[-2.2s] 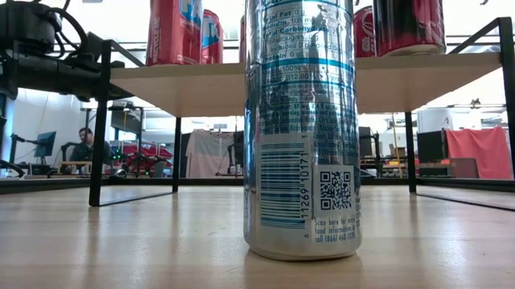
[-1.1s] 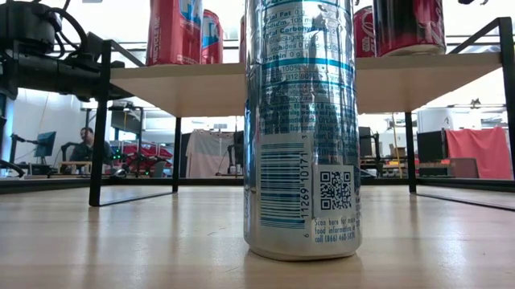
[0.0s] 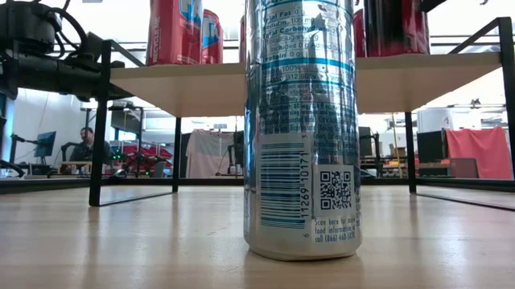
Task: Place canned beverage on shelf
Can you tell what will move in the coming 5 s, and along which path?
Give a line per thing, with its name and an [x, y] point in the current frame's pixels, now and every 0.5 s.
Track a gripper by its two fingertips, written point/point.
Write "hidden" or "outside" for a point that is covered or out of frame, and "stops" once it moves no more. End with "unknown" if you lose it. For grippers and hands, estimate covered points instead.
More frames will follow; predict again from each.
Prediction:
robot's right gripper: outside/[425, 8] outside outside outside outside outside outside outside outside outside outside

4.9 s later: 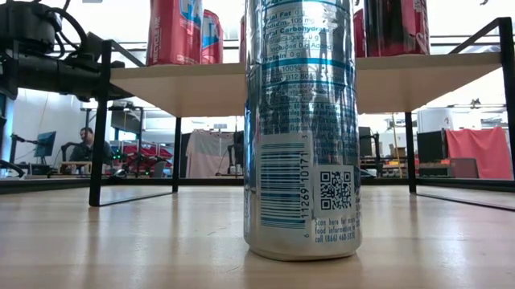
robot's left gripper: [147, 91]/[154, 90] [147, 91]/[154, 90] [147, 91]/[154, 90] [147, 91]/[154, 90] [147, 91]/[154, 90] [147, 91]/[154, 90] [147, 91]/[154, 90] [147, 91]/[154, 90] [147, 91]/[154, 90] [147, 93]/[154, 88] [165, 73]/[170, 66]

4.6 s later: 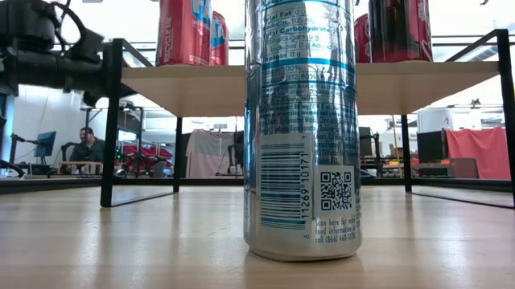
robot's left gripper: [150, 88]/[157, 81] [157, 79]/[167, 74] [179, 73]/[188, 66] [177, 80]/[185, 78] [109, 83]/[119, 83] [41, 58]/[50, 44] outside outside outside outside outside

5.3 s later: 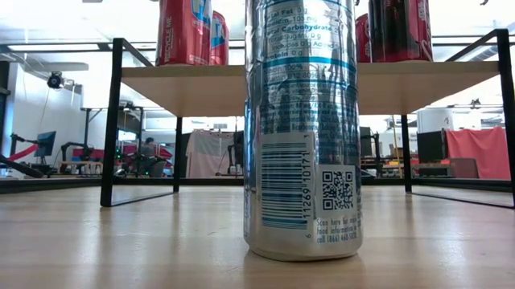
silver and blue Red Bull can: [301, 112] [301, 112] [299, 113] [293, 103] [349, 67] [363, 60] [320, 79] [289, 93] [277, 101] [268, 108] [276, 111]
robot's left gripper: outside [278, 4]/outside [281, 20]/outside outside outside outside [260, 32]/outside [241, 33]/outside [251, 27]/outside [242, 33]/outside [269, 17]/outside

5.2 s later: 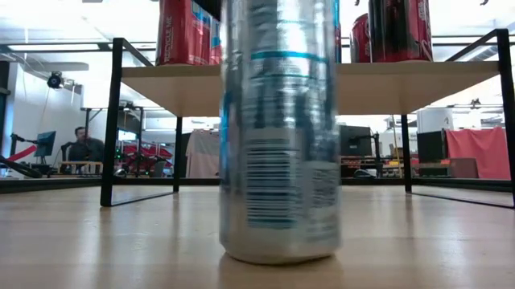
silver and blue Red Bull can: [279, 112] [272, 112] [266, 112] [266, 112] [266, 112] [266, 112] [268, 112] [269, 112] [274, 111] [295, 109] [261, 108]
robot's left gripper: [246, 21]/outside [205, 6]/outside outside outside outside outside [220, 5]/outside [224, 6]/outside [213, 0]/outside outside outside/[319, 7]

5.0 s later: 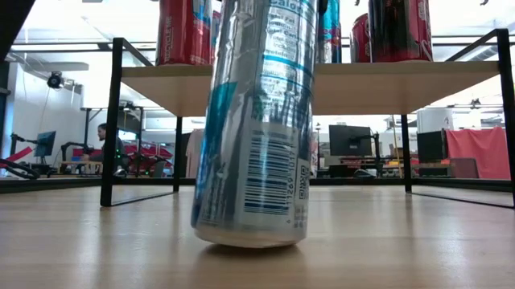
silver and blue Red Bull can: [261, 108] [244, 101] [266, 104] [263, 105] [265, 109] [269, 115] [281, 121] stops
robot's left gripper: outside/[319, 7] outside/[304, 18] outside/[308, 32] [271, 8]/[295, 41] [266, 5]/[295, 38] [274, 42]/[306, 57] [268, 53]/[310, 66] [293, 24]/[321, 63] [296, 19]/[324, 61] [297, 18]/[324, 60] [272, 37]/[306, 71]

